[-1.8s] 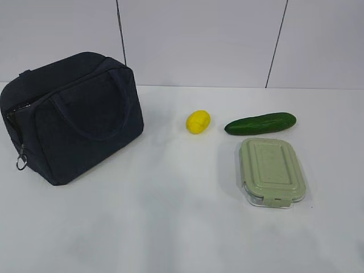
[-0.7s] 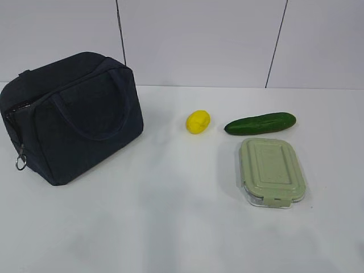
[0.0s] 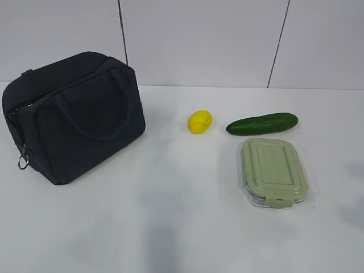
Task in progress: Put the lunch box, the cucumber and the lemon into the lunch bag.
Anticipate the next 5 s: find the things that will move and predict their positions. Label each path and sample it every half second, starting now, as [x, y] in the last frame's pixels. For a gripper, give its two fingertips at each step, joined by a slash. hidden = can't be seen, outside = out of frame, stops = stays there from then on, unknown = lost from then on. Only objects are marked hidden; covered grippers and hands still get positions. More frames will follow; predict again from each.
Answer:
robot's right gripper: outside outside outside outside outside outside [346, 118]/[357, 130] [333, 145]/[342, 154] [319, 154]/[331, 171] [312, 150]/[322, 167] [303, 155]/[312, 173]

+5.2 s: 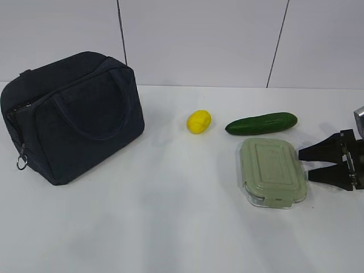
robot's right gripper: [301, 154]/[309, 172] [301, 154]/[308, 172] [284, 160]/[293, 177] [279, 159]/[288, 176] [279, 156]/[287, 173] [279, 157]/[287, 174] [280, 160]/[287, 174] stops

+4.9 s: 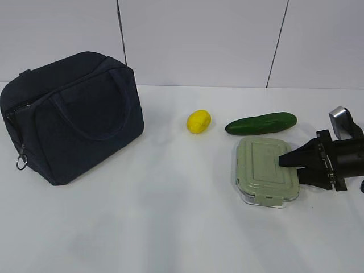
green-lidded lunch box: [267, 172] [266, 172] [266, 172] [266, 172] [266, 172] [268, 170] [272, 164] [276, 155] stops
robot's left gripper: outside outside outside outside outside outside outside outside outside outside/[5, 30] [4, 46]/[18, 39]
robot's right gripper: [281, 161]/[287, 174] [281, 162]/[287, 174] [281, 162]/[287, 174] [281, 162]/[287, 174] [281, 162]/[287, 174] [281, 161]/[288, 174] [286, 154]/[293, 166] [290, 143]/[298, 156] stops

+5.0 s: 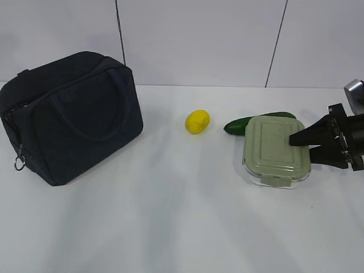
navy lunch bag: [72, 117] [72, 117] [72, 117] [74, 109] [86, 109] [78, 117] [93, 123] [128, 127] [147, 146] [156, 146] [162, 146]
green-lidded lunch box: [277, 152] [277, 151] [276, 151] [275, 148] [276, 137] [278, 129] [277, 121] [274, 115] [273, 104] [254, 89] [231, 58]
robot's left gripper: [4, 46]/[18, 39] [39, 73]/[51, 68] [41, 87]/[52, 83] [52, 80]/[52, 79] [71, 84]/[71, 83] [66, 76]/[66, 76] [78, 98]/[79, 97] [119, 98]/[120, 97] [143, 125]/[143, 125] [154, 123]/[154, 122] [160, 124]/[161, 124]
robot's right gripper: [291, 140]/[298, 153] [291, 140]/[298, 153] [291, 139]/[298, 152] [291, 139]/[298, 152] [292, 127]/[299, 141] [295, 114]/[302, 130] [297, 108]/[303, 125] [290, 102]/[297, 119] [291, 90]/[297, 108] [273, 76]/[278, 96] [254, 46]/[259, 68]

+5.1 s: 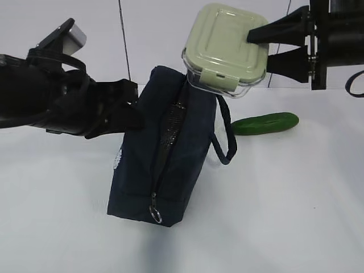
navy lunch bag: [163, 146] [163, 146] [169, 143] [157, 152] [149, 157] [146, 160] [147, 162] [147, 165] [149, 169] stops
green-lidded lunch box: [226, 51] [210, 58] [206, 71] [204, 108] [198, 132] [191, 143] [181, 143] [171, 142] [165, 158] [160, 173] hidden
robot's left gripper: [163, 124]/[163, 124] [163, 123]/[164, 122] [174, 120]/[175, 119] [177, 124]/[178, 124] [178, 127]/[179, 127] [180, 132]/[181, 131] [183, 134]/[184, 134] [186, 140]/[186, 140] [187, 143]/[188, 143] stops
robot's right gripper: [249, 36]/[253, 59] [233, 43]/[238, 65] [226, 58]/[231, 78] [222, 93]/[229, 109] [208, 119]/[218, 131] [190, 131]/[201, 143] [173, 116]/[185, 126] [172, 127]/[184, 134] [168, 125]/[179, 131] [163, 117]/[174, 125] [178, 117]/[189, 119]

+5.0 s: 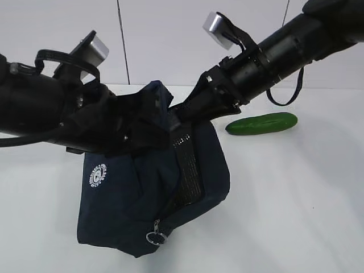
navy lunch bag: [150, 172] [141, 167] [138, 170] stops
robot's left gripper: [188, 145]/[188, 145] [167, 139]/[167, 139] [162, 149]/[163, 148] [160, 150]/[160, 150] [160, 149]/[160, 149] [160, 152]/[161, 152] [161, 152]/[161, 152] [162, 152]/[162, 152] [162, 152]/[163, 151] [162, 151]/[163, 151] [162, 149]/[163, 148]
robot's right gripper: [177, 120]/[189, 123] [220, 105]/[231, 107] [266, 114]/[273, 103] [275, 120]/[276, 104] [260, 120]/[260, 104] [259, 128]/[258, 112] [258, 133]/[256, 117] [257, 131]/[256, 118] [256, 130]/[255, 118] [255, 131]/[255, 120] [256, 133]/[259, 123]

